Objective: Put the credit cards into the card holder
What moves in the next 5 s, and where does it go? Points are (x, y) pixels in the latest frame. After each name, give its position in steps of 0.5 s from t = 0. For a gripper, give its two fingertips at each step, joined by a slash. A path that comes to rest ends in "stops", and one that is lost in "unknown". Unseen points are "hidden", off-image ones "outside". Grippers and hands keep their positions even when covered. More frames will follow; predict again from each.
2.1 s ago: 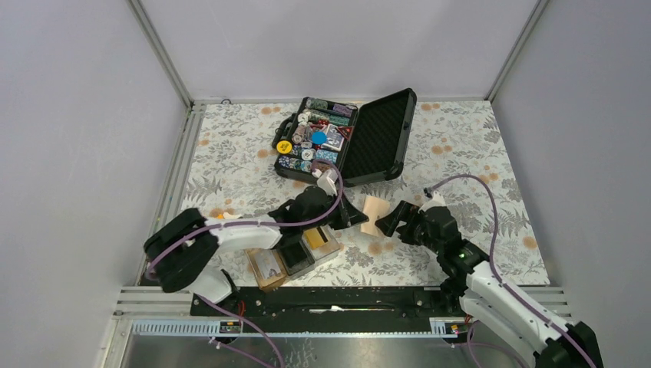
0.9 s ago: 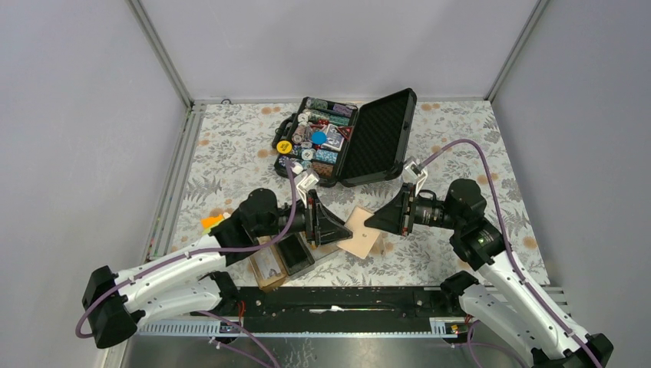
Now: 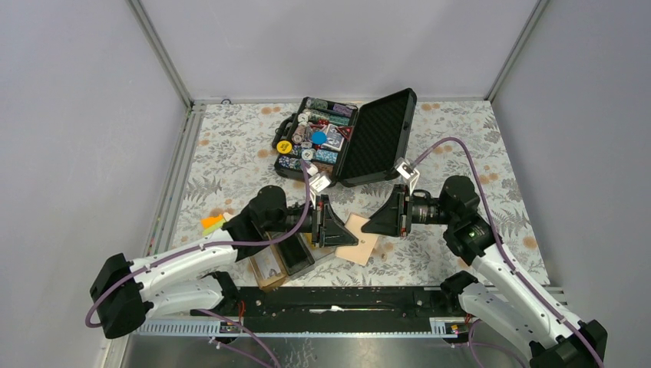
beige card holder: (358, 239) (345, 219) (337, 215) (337, 215) (336, 215) (336, 217) (335, 218) stops
robot's left gripper: (358, 238)/(359, 241) (343, 219)/(345, 220) (334, 214)/(337, 215) (334, 214)/(337, 215) (334, 214)/(336, 214) (334, 217)/(337, 217) (334, 219)/(336, 219) (332, 219)/(335, 220) (331, 221)/(334, 222) stops
robot's right gripper: (361, 227)/(361, 226) (362, 221)/(371, 212) (365, 220)/(371, 216) (363, 218)/(366, 217) (362, 215)/(362, 215) (351, 221)/(351, 221) (344, 218)/(344, 218) (341, 216)/(341, 216) (340, 219)/(340, 219) (341, 221)/(341, 221) (338, 224)/(338, 224)

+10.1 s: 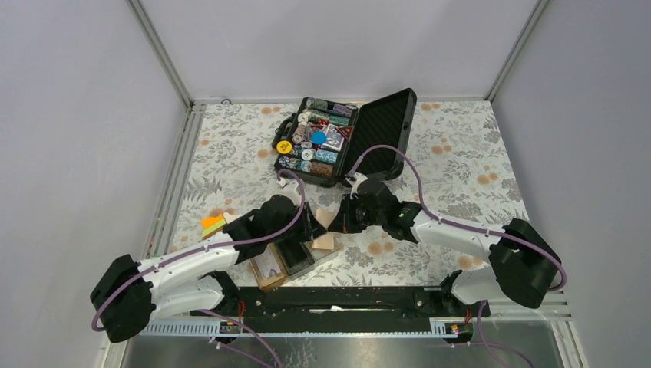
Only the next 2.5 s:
beige card holder: (324, 230) (326, 223) (329, 214) (338, 207) (366, 213) (366, 225)
robot's left gripper: (324, 230)/(327, 230) (321, 229)/(324, 229) (319, 226)/(322, 226) (331, 208)/(334, 208) (369, 217)/(372, 217) (352, 223)/(374, 223)
robot's right gripper: (328, 228)/(328, 228) (324, 226)/(324, 226) (323, 223)/(323, 223) (344, 198)/(364, 195) (386, 187)/(414, 190) (398, 189)/(425, 194)

